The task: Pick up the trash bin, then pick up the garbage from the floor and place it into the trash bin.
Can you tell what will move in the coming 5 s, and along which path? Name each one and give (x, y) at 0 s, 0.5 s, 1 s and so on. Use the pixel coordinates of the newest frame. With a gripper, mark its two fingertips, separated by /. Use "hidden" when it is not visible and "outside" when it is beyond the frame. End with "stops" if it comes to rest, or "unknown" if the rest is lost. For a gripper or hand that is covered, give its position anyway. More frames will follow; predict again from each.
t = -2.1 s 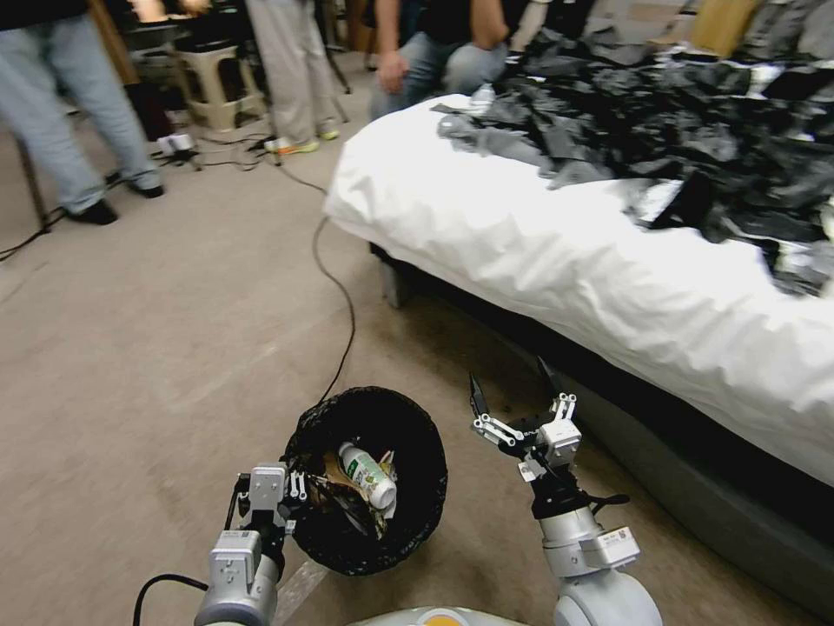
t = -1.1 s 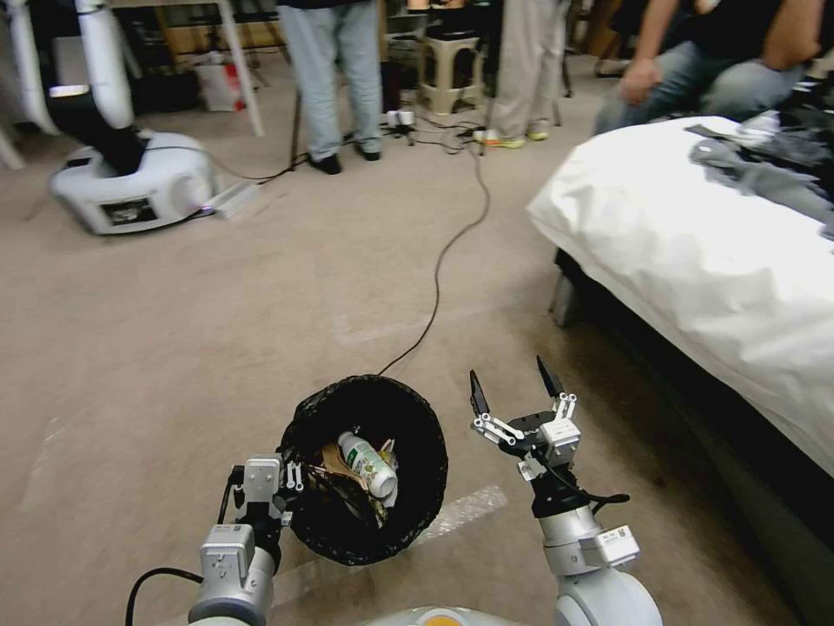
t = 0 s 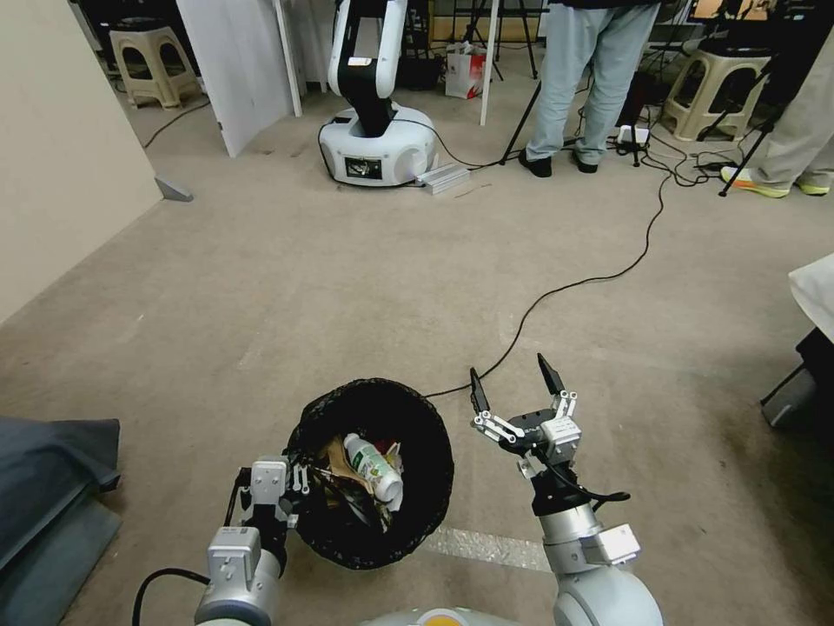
trash bin with black liner: (370, 473) (375, 479) (428, 485) (444, 475) (390, 433) (342, 415) (323, 428) (336, 451) (341, 459) stops
robot's left gripper: (298, 438)/(299, 438) (305, 442)/(306, 442) (362, 445)/(363, 445) (367, 419)/(368, 419) (321, 389)/(321, 389) (256, 381)/(257, 381) (250, 423)/(251, 423) (276, 451)/(277, 451) (280, 447)/(291, 442) (263, 448)/(305, 430) (237, 430)/(297, 411)
robot's right gripper: (538, 358)/(473, 372) (538, 355)/(474, 370) (543, 352)/(479, 365) (568, 348)/(502, 358) (587, 347)/(519, 356) (590, 347)/(521, 356) (583, 349)/(516, 358) (574, 354)/(507, 364) (571, 359)/(505, 369) stops

